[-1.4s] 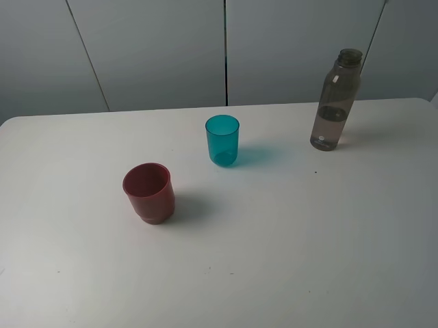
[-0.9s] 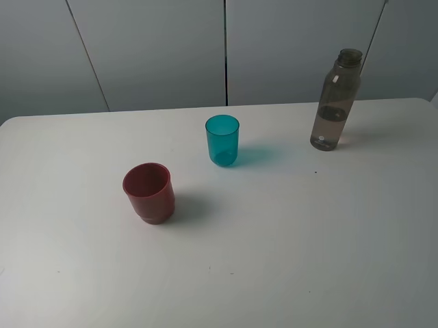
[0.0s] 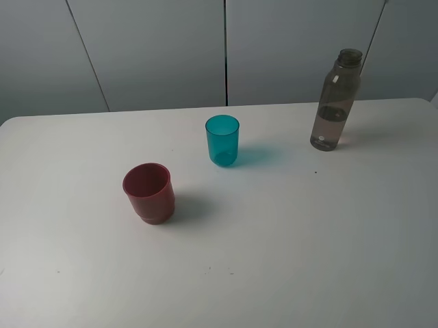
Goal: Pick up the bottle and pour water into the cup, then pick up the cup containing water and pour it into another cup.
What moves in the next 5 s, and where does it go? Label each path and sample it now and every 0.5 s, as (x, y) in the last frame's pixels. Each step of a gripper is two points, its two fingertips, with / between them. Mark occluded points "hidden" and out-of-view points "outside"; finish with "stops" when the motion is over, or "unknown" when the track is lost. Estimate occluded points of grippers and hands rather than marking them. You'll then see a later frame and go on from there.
black robot gripper: outside outside outside outside outside (331, 132)/(344, 111) (329, 137)/(333, 124) (313, 140)/(319, 132) (314, 140)/(324, 128) (310, 122)/(334, 111) (304, 115)/(339, 104)

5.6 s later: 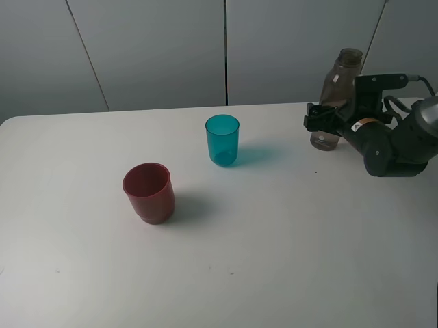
smoky transparent bottle: (336, 100) (336, 100) (336, 100) (334, 100) (327, 79) (291, 61) (264, 72) (258, 81) (260, 83) (265, 85) (268, 93)
black robot gripper: (306, 111)/(342, 102) (305, 104)/(342, 98) (305, 105)/(342, 98) (311, 103)/(340, 98) (303, 86)/(332, 80) (268, 72)/(298, 65) (246, 86)/(272, 72) (247, 97)/(262, 73) (254, 101)/(261, 72) (261, 104)/(264, 73) (263, 112)/(265, 81)

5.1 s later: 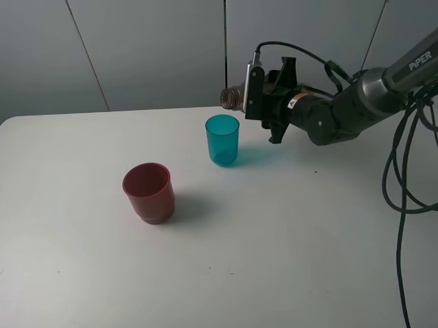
smoky transparent bottle: (268, 94) (272, 93) (273, 93) (274, 91) (274, 87) (272, 81) (271, 78) (267, 75) (263, 73) (261, 69) (259, 64)
black robot gripper: (264, 113)/(265, 82) (269, 112)/(265, 81) (273, 111)/(264, 80) (276, 109)/(264, 79) (277, 105)/(264, 75) (275, 99)/(262, 70) (276, 95)/(258, 66) (274, 91)/(253, 64) (272, 88)/(248, 62) (263, 85)/(252, 58) (251, 82)/(260, 54)

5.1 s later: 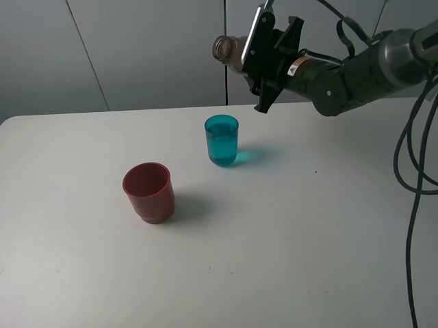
smoky transparent bottle: (259, 64) (282, 67) (302, 83) (322, 98) (325, 101) (328, 103) stops
black robot gripper: (249, 82)/(261, 53) (263, 80)/(289, 65) (281, 91)/(309, 82) (299, 102)/(329, 98) (297, 107)/(332, 100) (300, 114)/(337, 105) (310, 131)/(342, 120) (286, 149)/(319, 133) (244, 158)/(283, 134) (227, 160)/(265, 135) (220, 160)/(256, 135)

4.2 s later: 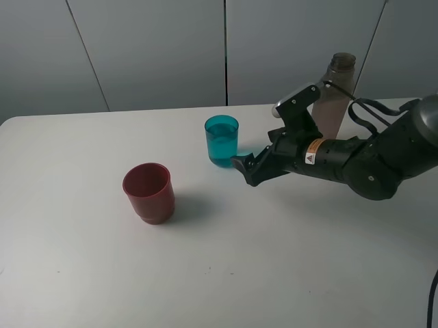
black robot gripper: (232, 160)/(270, 135) (225, 160)/(262, 135) (217, 160)/(253, 135) (210, 161)/(245, 135) (207, 157)/(242, 131) (205, 157)/(240, 131) (204, 157)/(240, 132) (203, 152)/(238, 128) (201, 148)/(236, 124) (202, 155)/(236, 129) (201, 153)/(238, 130)

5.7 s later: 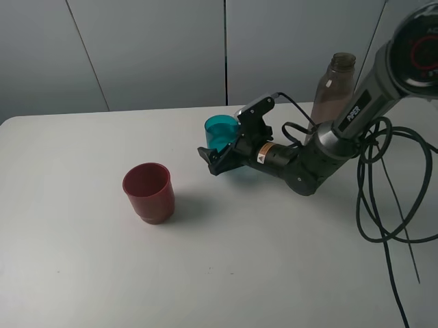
teal translucent cup: (222, 140) (222, 139) (221, 139) (221, 138) (209, 123) (195, 116) (181, 123) (176, 125) (170, 127) (166, 130) (166, 133)
black robot gripper: (198, 150)/(237, 127) (199, 147)/(235, 128) (199, 145)/(234, 128) (200, 142)/(233, 128) (186, 130)/(220, 116) (172, 126)/(206, 110) (158, 136)/(192, 115) (156, 140)/(185, 115) (153, 143)/(177, 114) (152, 146)/(170, 113) (160, 150)/(157, 109)

